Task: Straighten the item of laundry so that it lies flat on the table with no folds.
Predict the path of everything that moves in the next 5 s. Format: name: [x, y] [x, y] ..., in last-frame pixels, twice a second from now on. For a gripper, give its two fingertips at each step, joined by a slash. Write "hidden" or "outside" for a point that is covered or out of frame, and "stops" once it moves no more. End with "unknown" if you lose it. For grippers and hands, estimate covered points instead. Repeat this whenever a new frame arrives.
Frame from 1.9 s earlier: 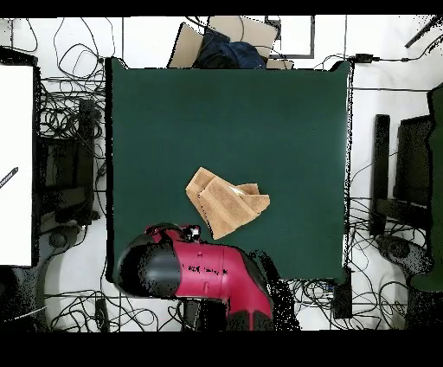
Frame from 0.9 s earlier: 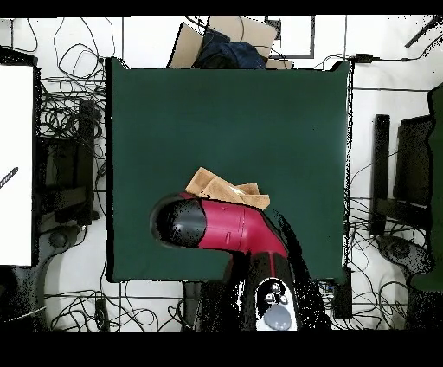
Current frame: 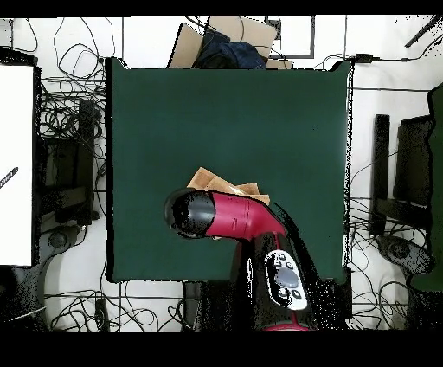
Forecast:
gripper: [189, 207]/[204, 207] [190, 204]/[204, 204] [196, 194]/[211, 194] [200, 184]/[214, 184] [200, 178]/[214, 178] [199, 177]/[213, 176] [201, 181]/[215, 180] [202, 181]/[216, 180] [204, 184]/[217, 183] [204, 185]/[217, 184] [203, 181]/[216, 180]

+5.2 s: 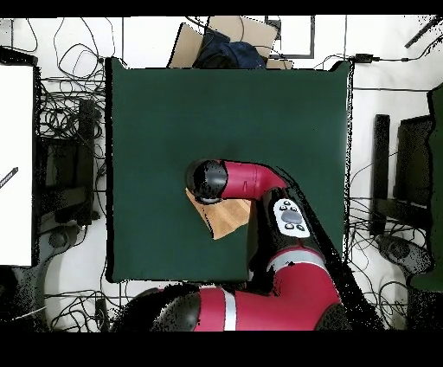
gripper: [203, 181]/[216, 180] [201, 182]/[214, 181] [199, 189]/[212, 188] [199, 189]/[211, 188] [200, 189]/[211, 188] [205, 189]/[205, 189] [206, 188]/[206, 188] [207, 186]/[207, 186] [207, 187]/[207, 187] [204, 198]/[204, 198] [199, 199]/[199, 199]

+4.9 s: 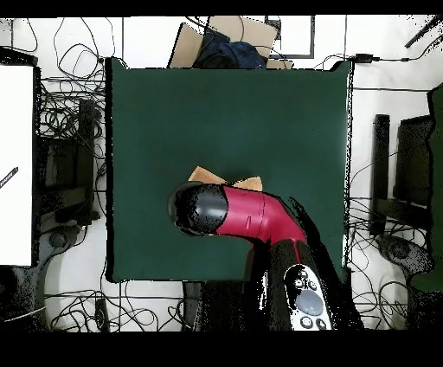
tan towel: [221, 198] [220, 195] [218, 193] [215, 192] [212, 192] [212, 191] [212, 190] [213, 181] [218, 170] [223, 169] [222, 168]
gripper: [201, 201]/[201, 201] [196, 196]/[196, 196] [193, 193]/[193, 193] [187, 202]/[187, 202] [180, 198]/[180, 198] [178, 196]/[178, 196] [178, 195]/[178, 195] [188, 183]/[188, 183] [218, 173]/[218, 173] [229, 174]/[229, 174] [223, 171]/[223, 171]

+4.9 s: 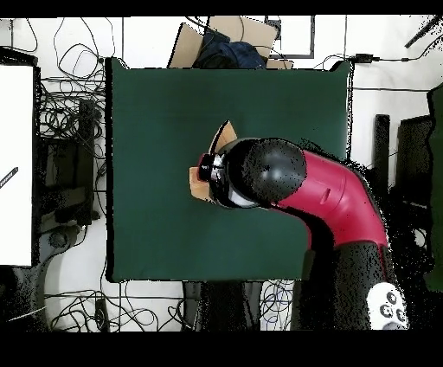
gripper: [225, 172]/[225, 172] [215, 167]/[223, 168] [208, 164]/[225, 166] [205, 160]/[222, 161] [182, 165]/[199, 163] [180, 169]/[196, 168] [183, 173]/[198, 171] [183, 174]/[198, 171] [186, 164]/[200, 162] [198, 153]/[212, 152] [212, 152]/[227, 151]

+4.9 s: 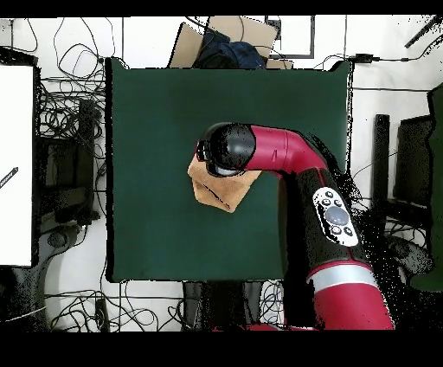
gripper: [211, 152]/[226, 151] [214, 156]/[228, 154] [215, 159]/[229, 157] [214, 159]/[227, 158] [213, 161]/[226, 159] [213, 161]/[226, 159] [207, 159]/[220, 157] [205, 162]/[218, 160] [205, 162]/[218, 160] [211, 161]/[211, 161] [208, 161]/[209, 161]

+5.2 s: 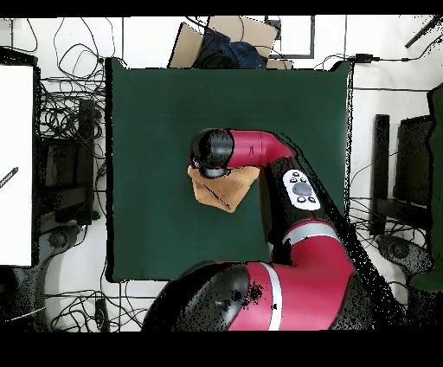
gripper: [206, 162]/[211, 161] [202, 162]/[215, 160] [201, 165]/[214, 163] [200, 167]/[212, 165] [208, 165]/[208, 165] [208, 165]/[208, 165] [200, 166]/[212, 164] [200, 166]/[213, 164] [201, 160]/[214, 158] [204, 149]/[217, 147] [202, 154]/[214, 152]

